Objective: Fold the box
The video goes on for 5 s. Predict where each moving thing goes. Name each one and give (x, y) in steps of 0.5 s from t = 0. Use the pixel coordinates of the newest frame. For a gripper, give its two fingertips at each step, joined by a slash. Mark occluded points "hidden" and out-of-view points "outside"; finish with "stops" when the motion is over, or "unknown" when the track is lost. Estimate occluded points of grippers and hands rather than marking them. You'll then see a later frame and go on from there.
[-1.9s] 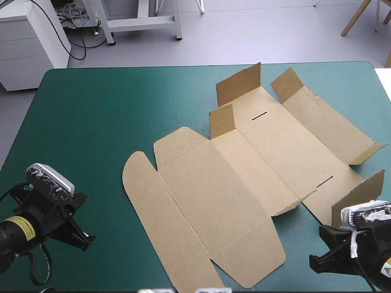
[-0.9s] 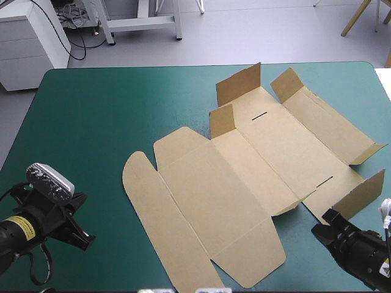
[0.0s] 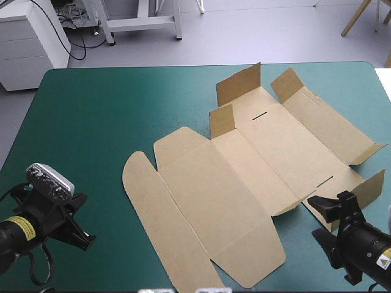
brown cardboard box: (250, 176) (250, 176) (250, 176) (250, 176) (249, 173) (248, 169) (251, 172) (245, 169) (241, 177) (249, 179) (228, 180)
left gripper: (86, 196)/(93, 238) (86, 196)/(94, 238) (86, 198)/(93, 239) (86, 199)/(93, 240) (86, 199)/(93, 240) (86, 199)/(93, 240) (86, 199)/(93, 240) (88, 199)/(94, 240) (90, 195)/(96, 237) (95, 191)/(100, 234) (97, 189)/(99, 233)
right gripper: (308, 200)/(312, 233) (304, 197)/(305, 227) (296, 191)/(295, 220) (291, 191)/(292, 217) (290, 196)/(292, 212) (290, 201)/(292, 205) (294, 199)/(296, 202) (296, 171)/(298, 174) (286, 145)/(289, 146) (272, 126)/(275, 125) (242, 123)/(243, 121)

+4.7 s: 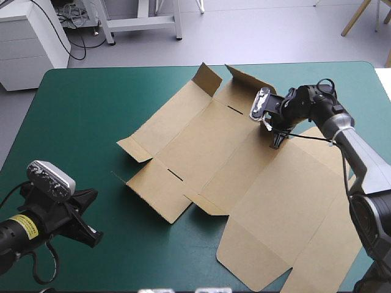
brown cardboard box: (244, 179) (222, 180) (210, 188) (210, 192) stops
left gripper: (97, 191)/(101, 234) (97, 188)/(99, 232) (96, 185)/(101, 229) (95, 184)/(100, 228) (92, 182)/(99, 226) (90, 181)/(98, 225) (81, 177)/(95, 215) (90, 164)/(110, 191) (78, 139)/(93, 154) (38, 111)/(43, 114) (18, 120)/(24, 125)
right gripper: (266, 124)/(269, 122) (231, 124)/(233, 121) (209, 131)/(209, 127) (207, 133)/(207, 122) (210, 133)/(212, 114) (235, 129)/(244, 109) (277, 139)/(290, 125) (304, 185)/(320, 171) (316, 218)/(334, 200) (320, 227)/(341, 201) (321, 225)/(342, 198)

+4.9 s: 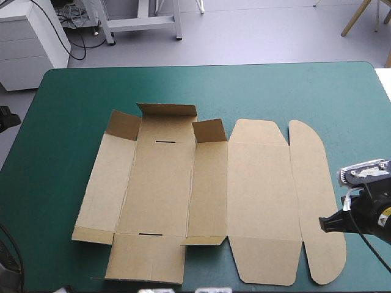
brown cardboard box: (211, 193) (211, 193) (211, 193) (211, 193) (212, 193) (215, 195) (220, 198) (223, 195) (231, 195) (227, 201) (224, 204)
left gripper: (13, 116)/(21, 121) (56, 149)/(47, 158) (99, 181)/(73, 194) (117, 198)/(94, 207) (115, 202)/(103, 204) (115, 199)/(111, 198) (121, 187)/(116, 189) (144, 144)/(141, 140) (171, 116)/(169, 111) (188, 120)/(189, 115) (191, 126)/(193, 121)
right gripper: (321, 225)/(342, 198) (320, 224)/(342, 197) (320, 223)/(341, 197) (319, 223)/(340, 197) (319, 223)/(340, 197) (319, 223)/(340, 197) (319, 223)/(340, 197) (319, 222)/(340, 195) (319, 221)/(340, 194) (319, 220)/(340, 193) (322, 204)/(335, 176)

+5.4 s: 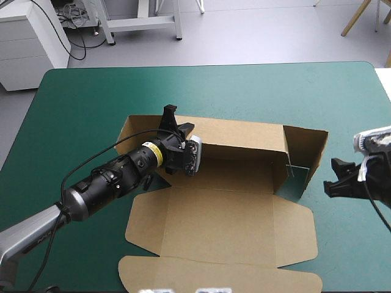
left gripper: (192, 130)/(194, 125) (192, 129)/(195, 124) (192, 129)/(195, 124) (192, 129)/(195, 124) (192, 129)/(195, 124) (192, 129)/(195, 124) (192, 129)/(195, 124) (192, 129)/(195, 124) (192, 129)/(195, 124) (190, 151)/(195, 123) (183, 175)/(189, 138)
right gripper: (325, 189)/(332, 161) (308, 113)/(309, 90) (296, 85)/(297, 65) (292, 120)/(293, 102) (300, 144)/(293, 130) (294, 170)/(288, 154) (288, 192)/(280, 175) (280, 197)/(270, 180) (277, 195)/(269, 172) (277, 191)/(274, 166) (277, 189)/(276, 164)

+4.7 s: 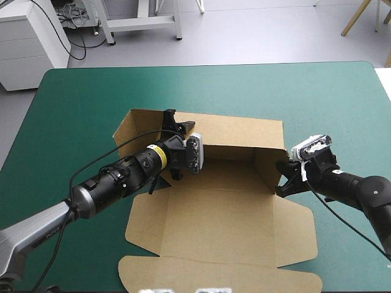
brown cardboard box: (218, 204) (217, 205) (217, 206) (219, 206) (224, 203) (232, 202) (240, 202) (249, 203) stops
left gripper: (189, 160)/(195, 123) (180, 181)/(186, 145) (171, 202)/(176, 166) (151, 197)/(153, 164) (115, 150)/(107, 124) (105, 138)/(95, 115) (102, 135)/(92, 114) (98, 132)/(89, 113) stops
right gripper: (277, 190)/(276, 164) (277, 189)/(276, 164) (276, 188)/(277, 163) (279, 183)/(281, 161) (286, 171)/(291, 155) (285, 159)/(290, 145) (280, 146)/(286, 135) (276, 133)/(282, 125) (298, 115)/(297, 99) (300, 124)/(301, 106) (289, 138)/(296, 124)

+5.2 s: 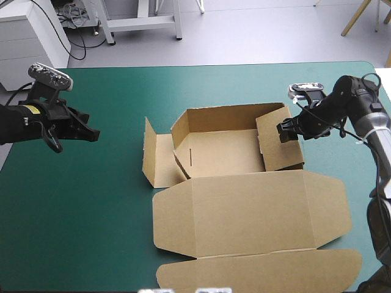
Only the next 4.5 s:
brown cardboard box: (250, 203) (251, 202) (262, 199) (266, 189) (268, 180) (266, 177) (270, 175) (271, 170) (270, 168) (262, 159)
left gripper: (99, 134)/(89, 116) (99, 135)/(90, 118) (94, 149)/(83, 140) (106, 164)/(102, 155) (126, 172)/(127, 161) (156, 165)/(153, 152) (172, 163)/(168, 149) (178, 160)/(171, 145) (179, 156)/(172, 139) (177, 151)/(172, 132)
right gripper: (282, 140)/(293, 131) (283, 148)/(292, 144) (293, 145)/(301, 141) (308, 134)/(315, 130) (321, 123)/(329, 120) (323, 119)/(333, 118) (324, 117)/(335, 116) (327, 113)/(338, 113) (321, 109)/(330, 109) (311, 100)/(321, 100)

